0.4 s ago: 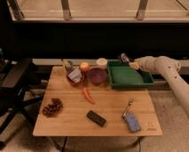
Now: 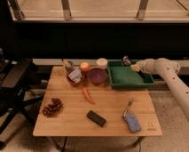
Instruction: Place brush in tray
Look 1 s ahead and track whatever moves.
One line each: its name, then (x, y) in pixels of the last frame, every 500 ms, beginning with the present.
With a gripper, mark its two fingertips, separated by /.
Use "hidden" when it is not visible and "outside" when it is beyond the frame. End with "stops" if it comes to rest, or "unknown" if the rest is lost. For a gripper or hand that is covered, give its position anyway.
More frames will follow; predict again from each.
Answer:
black dish brush: (131, 65) (132, 73) (131, 78)
robot's right gripper: (136, 64)/(136, 63) (133, 72)/(138, 69) (128, 79)/(140, 72)

